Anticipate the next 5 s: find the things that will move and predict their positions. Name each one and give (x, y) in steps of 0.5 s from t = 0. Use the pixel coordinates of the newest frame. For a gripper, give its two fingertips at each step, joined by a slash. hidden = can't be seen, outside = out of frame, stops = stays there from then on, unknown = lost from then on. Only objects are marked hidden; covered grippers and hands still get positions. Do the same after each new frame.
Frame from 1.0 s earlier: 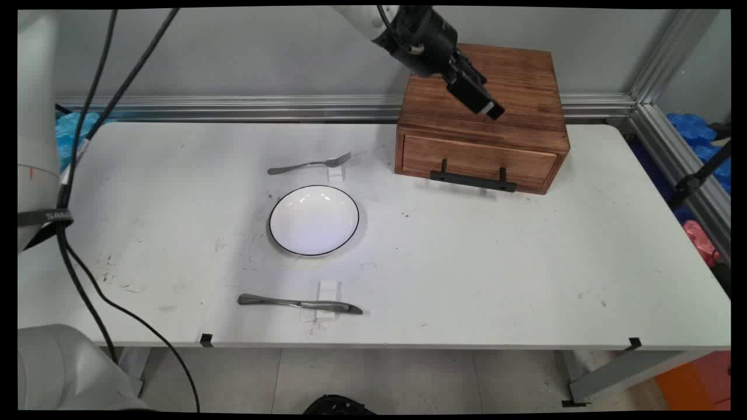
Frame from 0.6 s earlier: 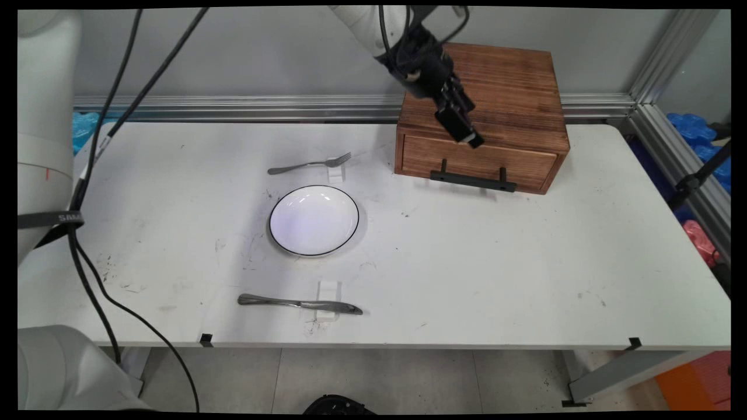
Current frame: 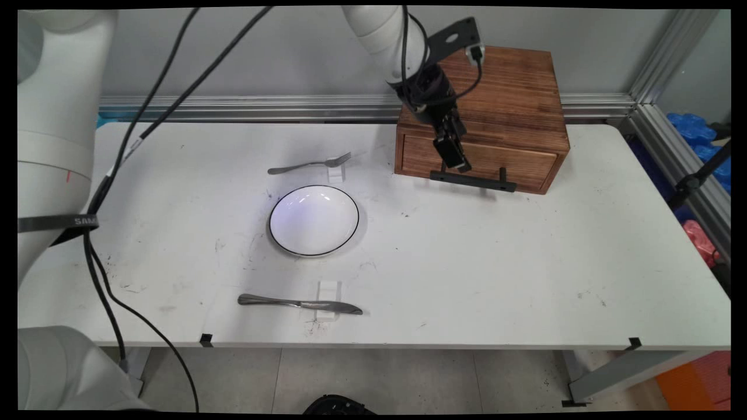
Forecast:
wooden drawer with black handle: (479, 149) (479, 149) (479, 149) (479, 150) (479, 150) (479, 152) (479, 156) (479, 161) (479, 166) (479, 171) (479, 178)
black robot gripper: (463, 168)/(460, 135) (453, 181)/(453, 148) (460, 192)/(458, 159) (461, 203)/(460, 169) (460, 210)/(459, 176) (458, 216)/(457, 181) (456, 222)/(455, 187) (455, 231)/(454, 194) (454, 242)/(453, 203) (455, 252)/(453, 212) (455, 265)/(452, 224)

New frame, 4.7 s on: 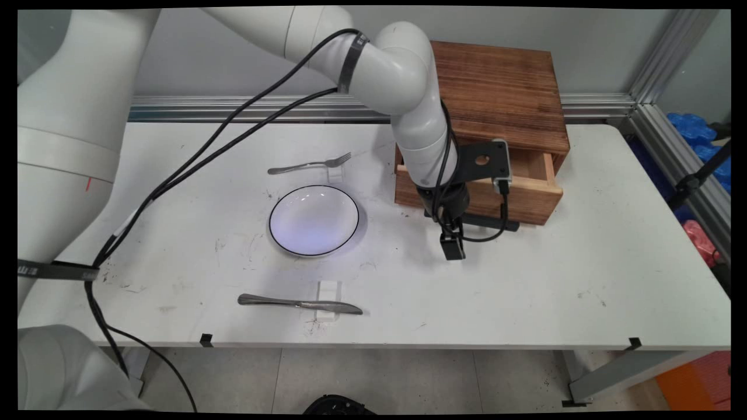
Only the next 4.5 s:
wooden drawer with black handle: (479, 174) (479, 182) (479, 188) (479, 192) (479, 195) (479, 200) (479, 204) (479, 210) (479, 217) (479, 223)
black robot gripper: (455, 257)/(453, 216) (454, 273)/(452, 230) (452, 285)/(450, 241) (447, 293)/(446, 247) (441, 301)/(441, 254) (434, 311)/(436, 261) (432, 321)/(434, 268) (432, 336)/(434, 281) (431, 351)/(433, 293) (431, 364)/(433, 303)

